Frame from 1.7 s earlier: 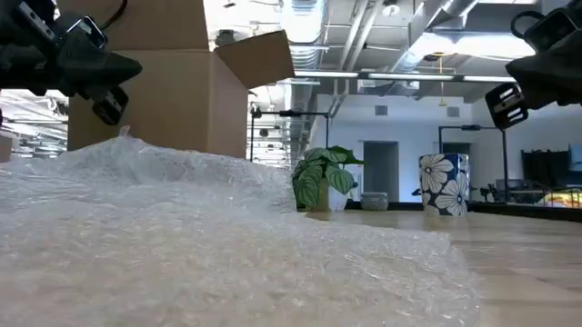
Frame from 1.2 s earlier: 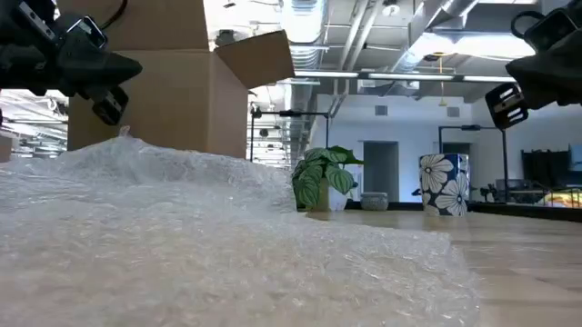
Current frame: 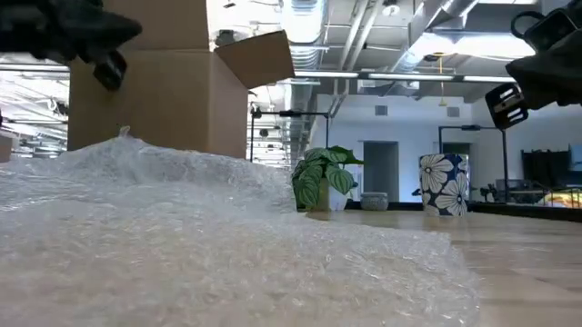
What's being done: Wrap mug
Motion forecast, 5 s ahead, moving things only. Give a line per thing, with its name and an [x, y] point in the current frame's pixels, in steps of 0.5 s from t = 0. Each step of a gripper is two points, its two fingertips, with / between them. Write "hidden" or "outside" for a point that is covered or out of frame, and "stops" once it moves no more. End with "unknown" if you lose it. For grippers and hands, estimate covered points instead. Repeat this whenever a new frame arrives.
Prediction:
clear bubble wrap sheet: [214, 238] [214, 238] [214, 238] [214, 239] [214, 239] [214, 238] [214, 239] [207, 198] [191, 132] [399, 109] [399, 103]
left gripper: [142, 29]/[139, 27] [197, 21]/[192, 21] [256, 82]/[254, 81] [249, 167]/[251, 163] [247, 169]/[251, 165] [252, 149]/[255, 145] [236, 192]/[241, 185] [278, 77]/[281, 74] outside outside outside

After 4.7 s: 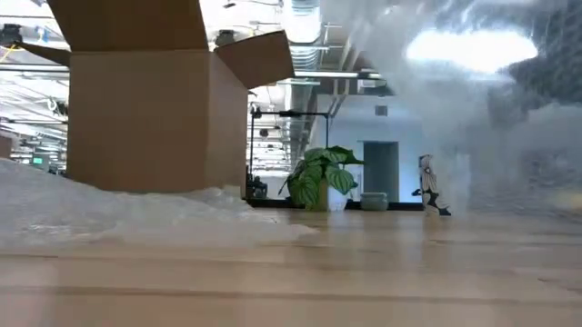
clear bubble wrap sheet: [482, 100] [349, 115] [243, 176] [212, 210] [232, 228] [236, 233] [244, 225] [202, 197] [206, 231] [220, 249] [223, 252]
left gripper: outside outside outside outside [386, 68]/[365, 93] [380, 170]/[370, 174] [381, 152]/[383, 148] outside outside outside outside

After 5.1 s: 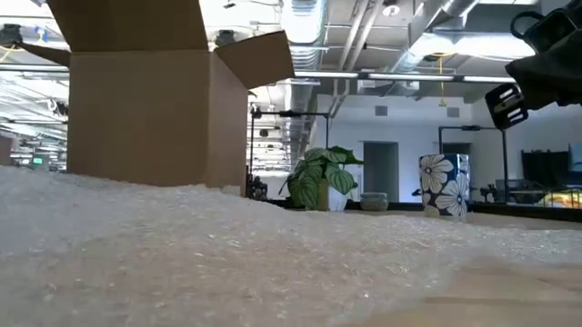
clear bubble wrap sheet: [223, 253] [223, 253] [223, 253] [223, 253] [258, 251] [296, 243] [313, 232] stops
right gripper: [506, 67]/[509, 65] [478, 83]/[477, 85] [450, 99]/[446, 104] [423, 172]/[416, 173] [444, 198]/[438, 194] [480, 152]/[476, 149] [516, 111]/[512, 108] [515, 110]/[511, 106] [520, 104]/[515, 101] [521, 96]/[515, 93] [514, 92]/[508, 89]

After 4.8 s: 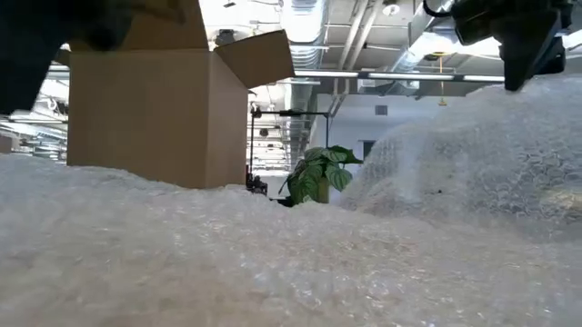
clear bubble wrap sheet: [314, 231] [308, 227] [290, 208] [272, 183] [266, 191] [245, 205] [236, 215] stops
left gripper: [2, 123]/[20, 109] [27, 135]/[39, 128] [54, 100]/[62, 97] [91, 61]/[97, 59] [132, 104]/[136, 101] [139, 104]/[143, 100] [111, 83]/[117, 78] [91, 67]/[97, 63] [71, 52]/[77, 49] outside outside
right gripper: [513, 92]/[507, 89] [515, 92]/[510, 89] [516, 92]/[511, 90] [517, 103]/[511, 101] [535, 136]/[529, 132] [558, 174]/[548, 169] [556, 193]/[542, 184] outside outside outside [464, 61]/[449, 64]

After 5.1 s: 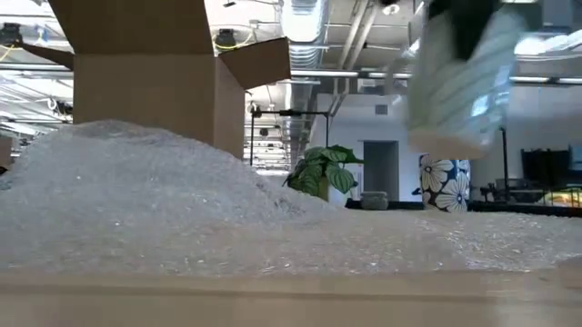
clear bubble wrap sheet: [236, 216] [236, 216] [236, 216] [236, 216] [237, 215] [238, 216] [239, 217] [240, 218] [240, 218] [236, 212] [225, 196]
green and white patterned mug: [457, 84] [405, 86] [374, 106] [369, 148] [361, 164] [359, 164] stops
right gripper: [464, 61]/[449, 64] [428, 69]/[414, 71] [389, 91]/[381, 93] [369, 142]/[366, 140] [358, 160]/[356, 156] outside outside outside outside outside outside

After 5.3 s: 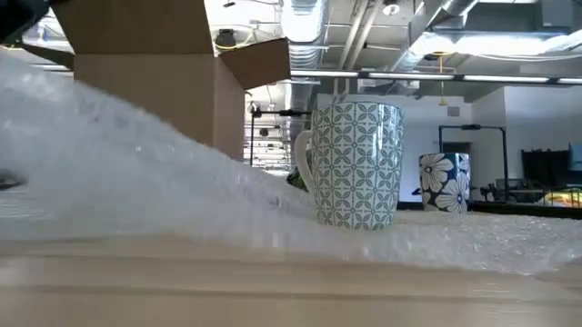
clear bubble wrap sheet: [218, 186] [272, 170] [325, 154] [375, 141] [402, 142] [407, 145] [404, 146] [402, 150] [404, 155] [409, 160] [409, 161]
left gripper: outside outside outside outside outside [450, 4]/[439, 26] [459, 0]/[444, 39] [456, 2]/[436, 45] [441, 2]/[423, 39] [423, 0]/[408, 24] outside

